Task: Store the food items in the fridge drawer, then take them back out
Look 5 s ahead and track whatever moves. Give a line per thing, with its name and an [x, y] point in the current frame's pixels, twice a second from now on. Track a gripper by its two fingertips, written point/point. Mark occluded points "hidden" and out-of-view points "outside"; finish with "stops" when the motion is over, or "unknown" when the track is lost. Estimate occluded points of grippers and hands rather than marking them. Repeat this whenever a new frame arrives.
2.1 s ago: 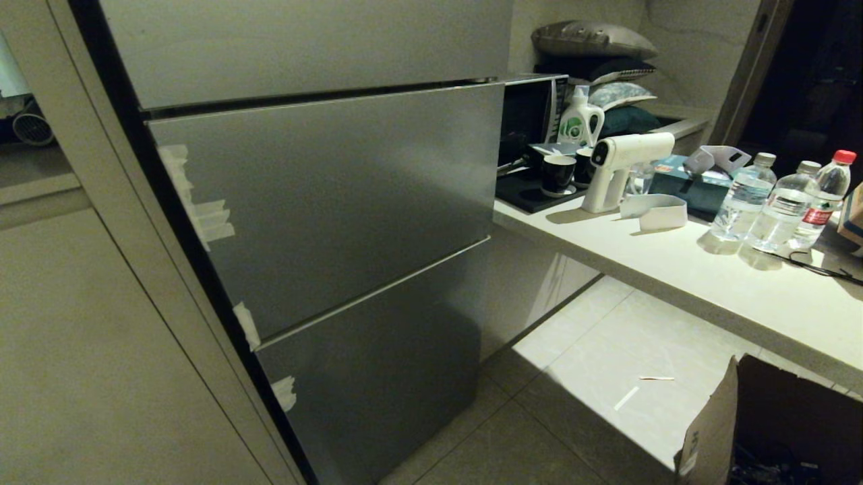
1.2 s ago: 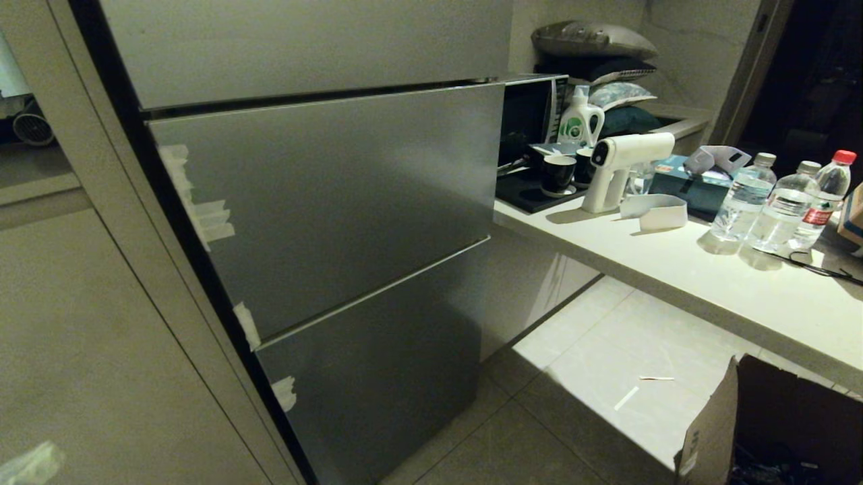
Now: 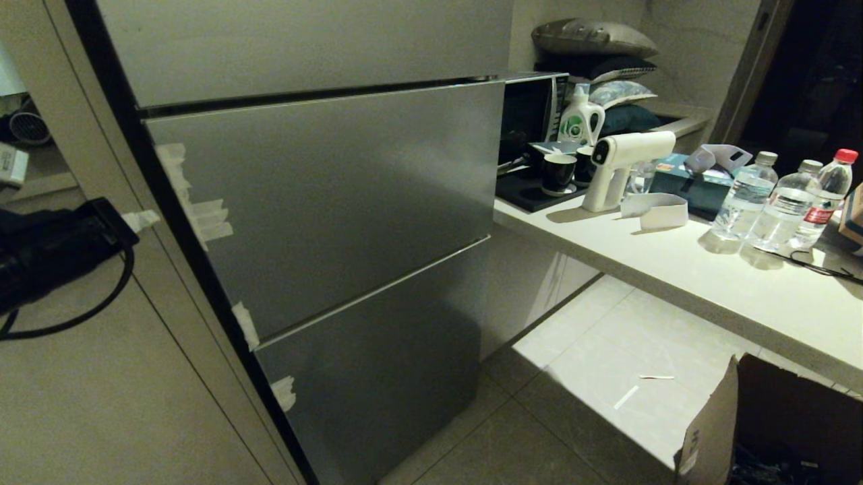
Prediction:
silver fridge door: [344, 209] [344, 209] [344, 209] [345, 210] [349, 213] [357, 222] [463, 246] [602, 238] [658, 218] [658, 218] [653, 225]
robot's left gripper: [149, 215]/[151, 214] [164, 205]/[165, 204] [176, 200]/[178, 199] [198, 200]/[200, 199] [217, 207]/[219, 206] [227, 223]/[228, 222] [234, 266]/[236, 266] [80, 364]/[81, 365] outside outside outside

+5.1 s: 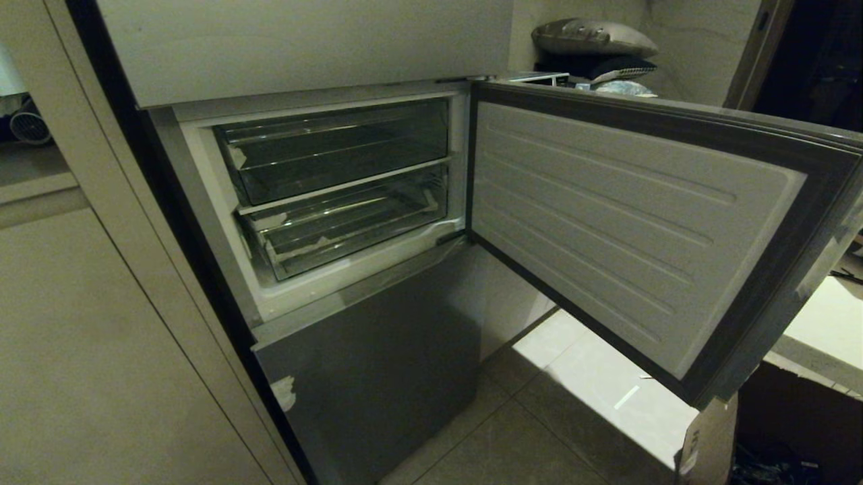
silver fridge door: [653, 226] [647, 230] [646, 230] [646, 230] [694, 240] [765, 253] [832, 259] [846, 278] stops
clear plastic fridge drawer: [347, 218] [347, 218] [347, 218] [347, 218] [395, 216] [468, 212] [590, 218] [668, 230] stops
robot's right gripper: outside [838, 440]/[840, 439] outside outside outside outside outside outside outside [681, 293]/[716, 291] [583, 242]/[629, 237]

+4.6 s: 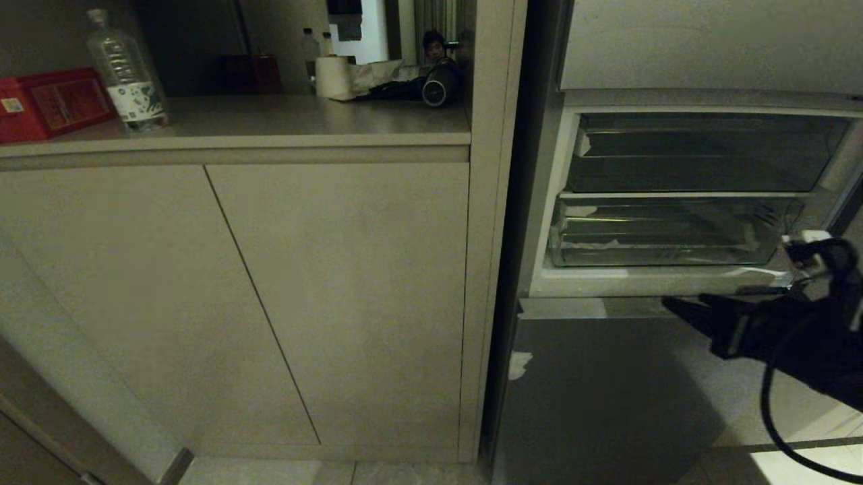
robot's right gripper: [651, 281]/[688, 279] [577, 235]/[625, 230] [550, 227]/[602, 222] [544, 221]/[596, 217] [542, 213]/[594, 210] [544, 211]/[596, 208] [543, 206]/[594, 203] [542, 204]/[593, 201] [541, 204]/[592, 202] [548, 205]/[572, 203] [550, 204]/[552, 204]

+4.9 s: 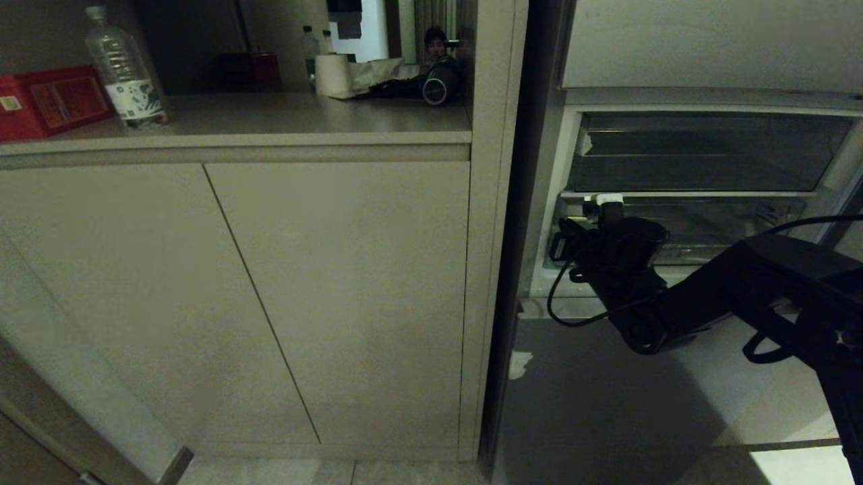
clear plastic fridge drawer: [670, 230] [677, 237] [682, 243] [684, 245] [684, 245] [684, 245] [684, 246] [685, 246] [687, 249] [691, 254] [697, 260]
robot's right gripper: [550, 204]/[552, 204] [553, 217]/[555, 217] [557, 241]/[571, 240] [574, 251]/[621, 248] [615, 191]/[679, 191] [621, 194]/[684, 195] [613, 192]/[672, 195] [614, 199]/[674, 201] [623, 203]/[684, 204] [622, 211]/[683, 213] [635, 219]/[701, 222]

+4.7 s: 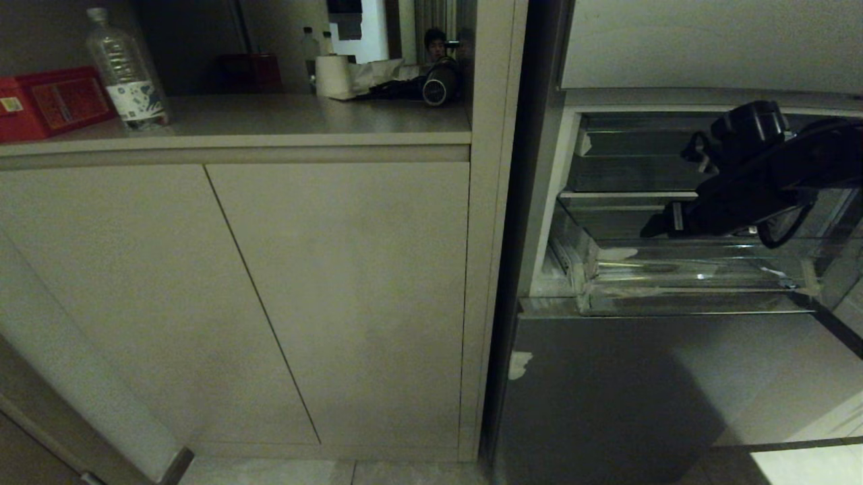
silver fridge door: [847, 280] [848, 277] [849, 275] [850, 273] [850, 273] [850, 273] [850, 273] [850, 273] [850, 273] [850, 273] [824, 243]
clear plastic fridge drawer: [693, 256] [700, 263] [707, 271] [713, 277] [719, 283] [719, 283] [719, 283] [719, 283] [719, 283] [719, 283] [632, 268]
robot's right gripper: [629, 218]/[692, 220] [639, 223]/[706, 226] [650, 242]/[721, 245] [668, 259]/[744, 260] [680, 261]/[760, 263] [677, 227]/[756, 231] [838, 247]/outside outside outside outside outside

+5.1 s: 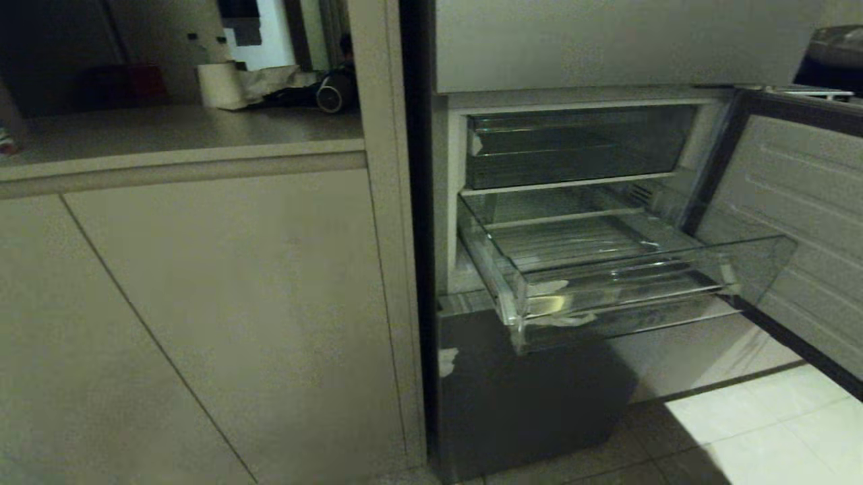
silver fridge door: [816, 233] [734, 222] [653, 210] [632, 207] stops
clear plastic fridge drawer: [603, 263] [496, 262] [390, 260] [364, 260] stops

